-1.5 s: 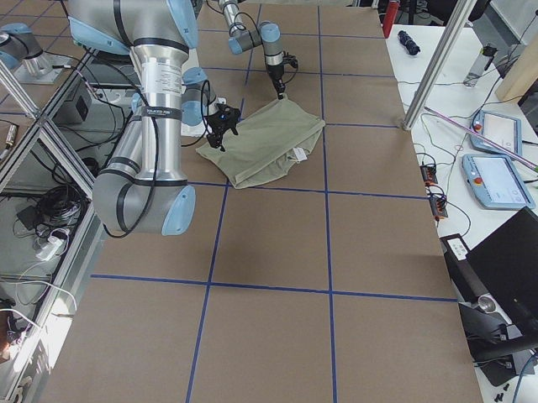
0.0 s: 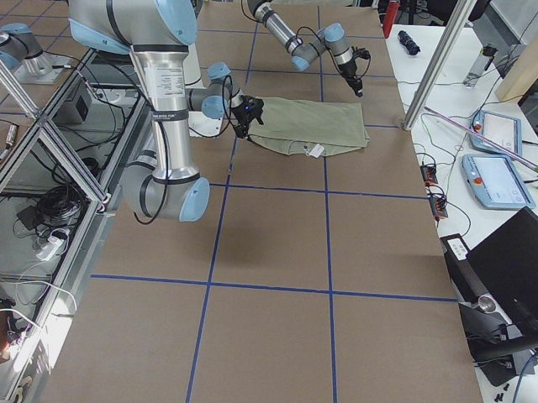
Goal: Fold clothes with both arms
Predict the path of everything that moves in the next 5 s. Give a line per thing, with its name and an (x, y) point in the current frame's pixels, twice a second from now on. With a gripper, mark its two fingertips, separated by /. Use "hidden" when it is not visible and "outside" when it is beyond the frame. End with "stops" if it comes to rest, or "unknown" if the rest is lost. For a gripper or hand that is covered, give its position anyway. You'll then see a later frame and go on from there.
robot's left gripper: (358, 96)/(359, 96) (344, 84)/(348, 86) (340, 80)/(344, 82) stops
robot's right gripper: (261, 126)/(250, 141) (260, 124)/(252, 138) (252, 123)/(249, 135) (252, 122)/(254, 130) (252, 124)/(255, 131) (252, 126)/(254, 131) (252, 129)/(252, 130) (253, 136)/(253, 136) (249, 143)/(249, 143) (245, 144)/(245, 147) (247, 132)/(247, 143)

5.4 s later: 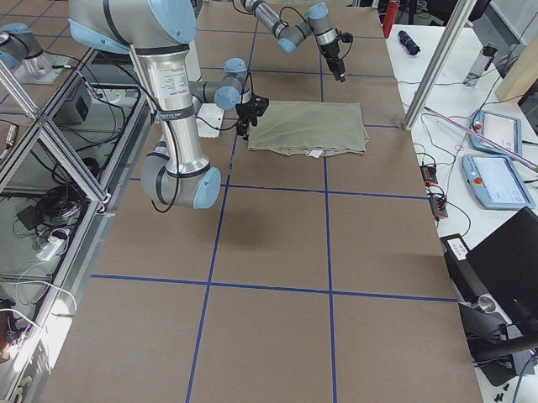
robot's left gripper: (338, 80)/(343, 82) (337, 80)/(342, 82) (338, 80)/(342, 82) (338, 80)/(342, 81) (338, 80)/(342, 81) (337, 79)/(342, 81) (321, 76)/(326, 76) (279, 89)/(285, 89) (248, 100)/(255, 103) (245, 101)/(251, 104) (250, 101)/(256, 104)
robot's right gripper: (254, 127)/(246, 140) (257, 134)/(246, 143) (263, 134)/(252, 144) (263, 135)/(252, 144) (259, 138)/(252, 144) (257, 139)/(256, 140) (257, 135)/(256, 136) stops

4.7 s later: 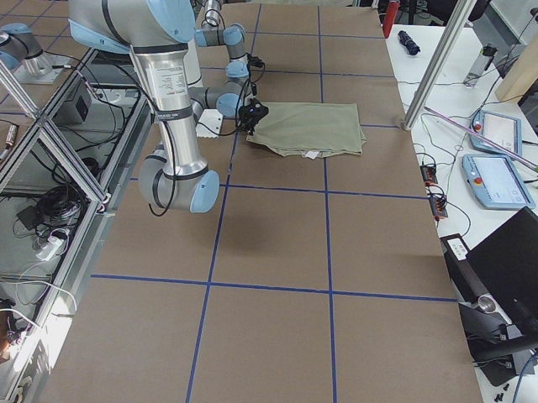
olive green shirt: (305, 128) (305, 128) (305, 128) (298, 126) (291, 124) (289, 123) (291, 123) (295, 125) (300, 126) stops
robot's left gripper: (247, 101)/(253, 104) (249, 102)/(255, 104) (248, 103)/(253, 105) (252, 103)/(252, 103) (240, 94)/(240, 94) (228, 82)/(228, 82) (260, 70)/(260, 70) (300, 76)/(300, 76) (315, 85)/(315, 85) (329, 86)/(332, 86) (329, 75)/(332, 77)
robot's right gripper: (253, 134)/(252, 135) (252, 134)/(251, 135) (252, 133)/(251, 134) (252, 133)/(251, 134) (246, 128)/(245, 129) (232, 116)/(231, 117) (260, 107)/(259, 108) (294, 118)/(293, 119) (311, 130)/(310, 130) (332, 136)/(326, 144) (346, 148)/(339, 165)

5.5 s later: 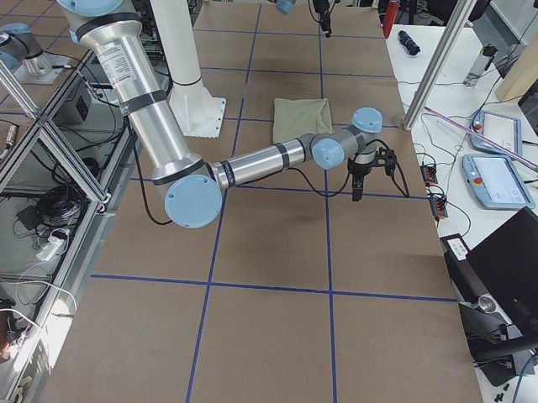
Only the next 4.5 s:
robot's left gripper: (329, 37)/(328, 41) outside/(327, 5) outside outside outside outside outside outside stops
robot's right gripper: (355, 179)/(354, 199) (352, 207)/(356, 231) (336, 229)/(343, 254) (332, 229)/(339, 255) (330, 228)/(336, 255) (329, 229)/(335, 255) (328, 230)/(333, 256) (324, 233)/(329, 260) (320, 236)/(324, 263) (320, 237)/(323, 263)

